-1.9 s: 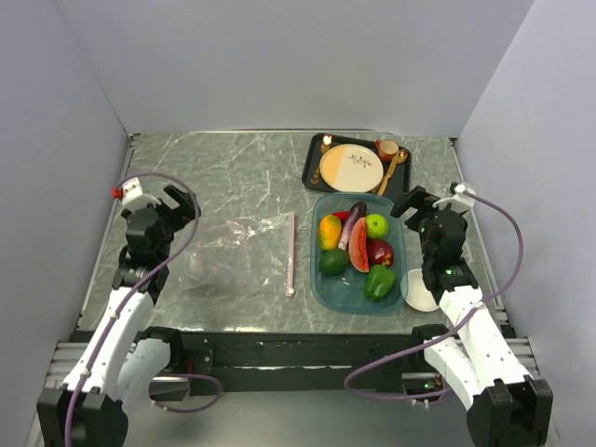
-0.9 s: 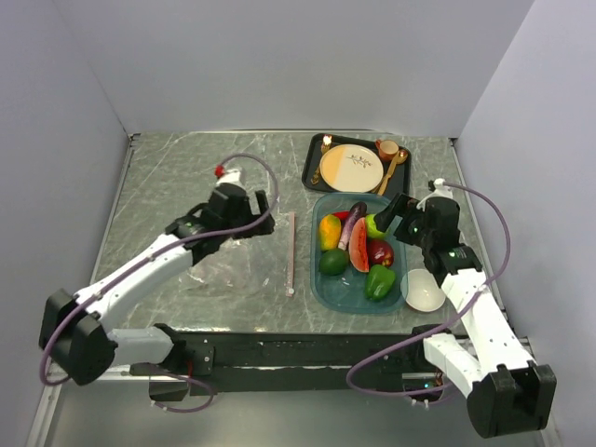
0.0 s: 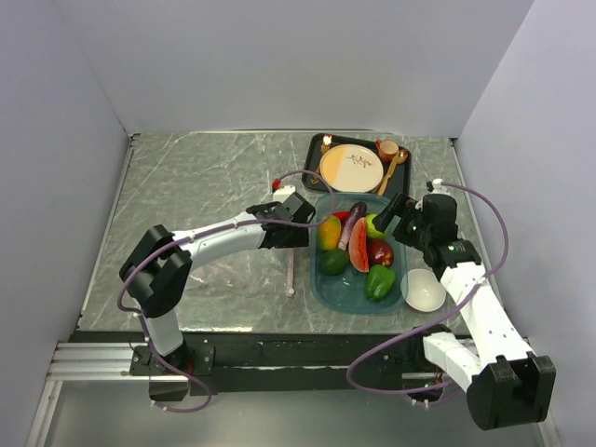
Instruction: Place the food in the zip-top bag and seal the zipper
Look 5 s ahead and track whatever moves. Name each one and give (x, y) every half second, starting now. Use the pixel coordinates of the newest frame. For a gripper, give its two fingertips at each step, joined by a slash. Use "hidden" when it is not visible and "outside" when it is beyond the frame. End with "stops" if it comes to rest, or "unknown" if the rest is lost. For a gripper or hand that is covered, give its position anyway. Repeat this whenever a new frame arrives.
robot's left gripper: (276, 243)/(300, 242) (282, 249)/(294, 248) (286, 250)/(286, 250) (279, 236)/(279, 236) (271, 239)/(282, 237) (273, 259)/(286, 257) (282, 260)/(283, 260) (279, 241)/(279, 241) (270, 239)/(270, 239) stops
robot's right gripper: (375, 220)/(400, 232) (375, 223)/(401, 236) (374, 224)/(400, 236) (348, 225)/(370, 233) (305, 231)/(325, 236) (339, 211)/(363, 222) (349, 211)/(373, 223) (330, 222)/(351, 230) (288, 235)/(308, 239) (277, 235)/(293, 239) (276, 232)/(276, 232)

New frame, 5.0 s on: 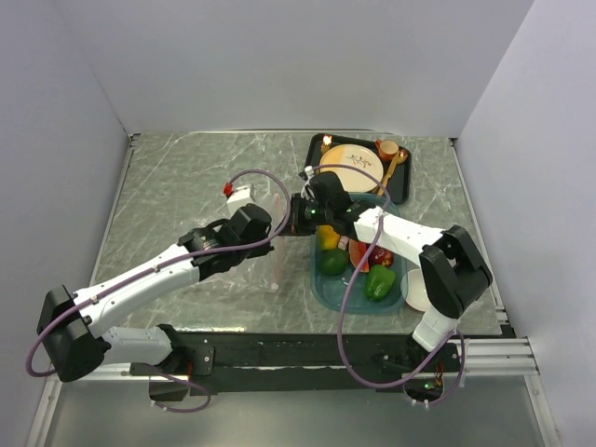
robot's left gripper: (268, 241)/(268, 241) (234, 237)/(234, 237) (242, 233)/(245, 232) (251, 235)/(271, 230) (260, 244)/(279, 240) (265, 239)/(267, 238) (263, 234)/(263, 234) (266, 234)/(266, 234) (268, 235)/(268, 235) (268, 240)/(268, 240) (269, 242)/(269, 242)
robot's right gripper: (276, 233)/(276, 233) (289, 232)/(289, 232) (286, 232)/(286, 232) (283, 233)/(283, 233) (282, 229)/(282, 229) (285, 231)/(285, 231) (281, 219)/(292, 221) (325, 227)/(354, 234) (347, 250)/(369, 256) (356, 254)/(371, 259) (359, 257)/(359, 257)

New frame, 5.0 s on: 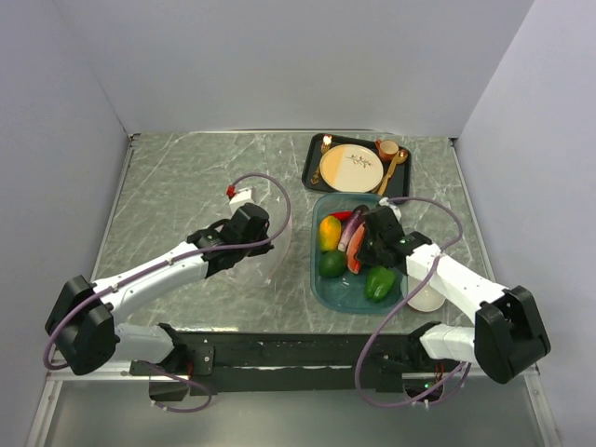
clear zip-top bag: (244, 242) (244, 242) (245, 242) (246, 241) (245, 241) (246, 240) (250, 240) (249, 238) (239, 232) (222, 223) (226, 236)
watermelon slice: (357, 247) (345, 237) (317, 236) (296, 238) (288, 238) (284, 240) (267, 241) (265, 239) (248, 233) (208, 233) (202, 250)
robot's left gripper: (269, 241)/(269, 241) (268, 242)/(268, 242) (273, 243)/(273, 243) (275, 240)/(275, 240) (274, 238)/(274, 238) (275, 234)/(275, 234) (270, 237)/(270, 237) (268, 232)/(268, 232) (257, 227)/(257, 227) (218, 208)/(218, 208) (247, 227)/(247, 227)
robot's right gripper: (359, 257)/(359, 257) (350, 240)/(350, 241) (316, 251)/(317, 252) (293, 250)/(294, 250) (293, 250)/(295, 250) (283, 248)/(288, 249) (291, 228)/(310, 232) (293, 249)/(310, 253) (287, 237)/(287, 237) (257, 214)/(257, 214) (278, 254)/(280, 254)

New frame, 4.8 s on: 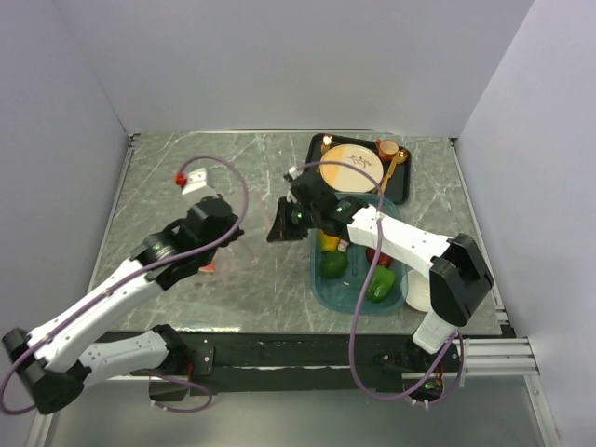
clear zip-top bag: (222, 235) (234, 239) (236, 241) (237, 242) stops
watermelon slice: (202, 250) hidden (205, 248) (204, 248) (203, 248) (203, 248) (203, 248) (214, 248) stops
dark green avocado: (333, 264) (333, 264) (333, 264) (333, 265) (333, 265) (334, 262) (333, 254) (324, 245) (305, 240) (293, 238) (255, 248)
robot's left gripper: (237, 219)/(237, 219) (254, 231)/(254, 231) (263, 236)/(263, 236) (264, 236)/(264, 236) (263, 236)/(263, 236) (263, 235)/(263, 235) (265, 237)/(265, 237) (272, 238)/(272, 238) (277, 238)/(277, 238) (275, 236)/(275, 236) (272, 233)/(272, 233)
robot's right gripper: (268, 239)/(269, 239) (289, 247)/(305, 250) (324, 250)/(345, 257) (331, 259)/(353, 268) (328, 260)/(343, 266) (330, 257)/(346, 263) (331, 247)/(346, 253) (320, 240)/(334, 246) (301, 233)/(315, 238) (289, 235)/(303, 239) (285, 234)/(304, 239)

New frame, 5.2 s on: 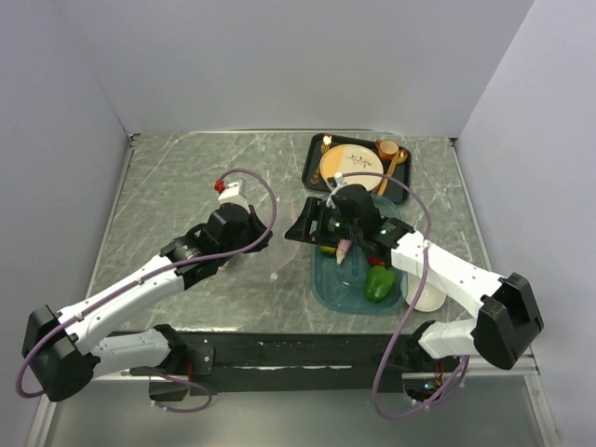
purple eggplant: (350, 237) (350, 237) (350, 237) (350, 237) (350, 237) (350, 237) (351, 233) (345, 225) (313, 242) (299, 249) (288, 254)
robot's right gripper: (286, 235)/(306, 239) (333, 235)/(359, 244) (351, 245)/(380, 256) (342, 257)/(362, 264) (337, 250)/(354, 255) (340, 254)/(353, 257) (346, 251)/(354, 253) (343, 250)/(350, 251) (318, 271)/(323, 269) (299, 280)/(303, 279) (292, 282)/(297, 283)

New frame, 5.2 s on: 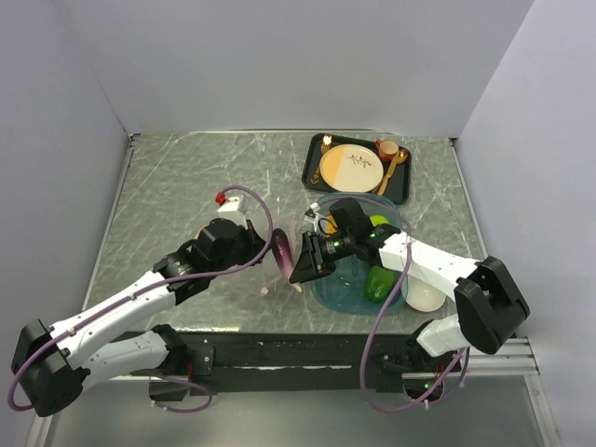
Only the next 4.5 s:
purple eggplant: (284, 256) (281, 245) (283, 250) (269, 250) (252, 248) (237, 247) stops
robot's right gripper: (290, 281)/(294, 281) (283, 265)/(287, 266) (287, 273)/(292, 274) (285, 273)/(292, 274) (288, 269)/(296, 270) (316, 240)/(337, 244) (341, 252)/(361, 262) (335, 246)/(355, 256) (327, 239)/(348, 248) (328, 242)/(342, 247)

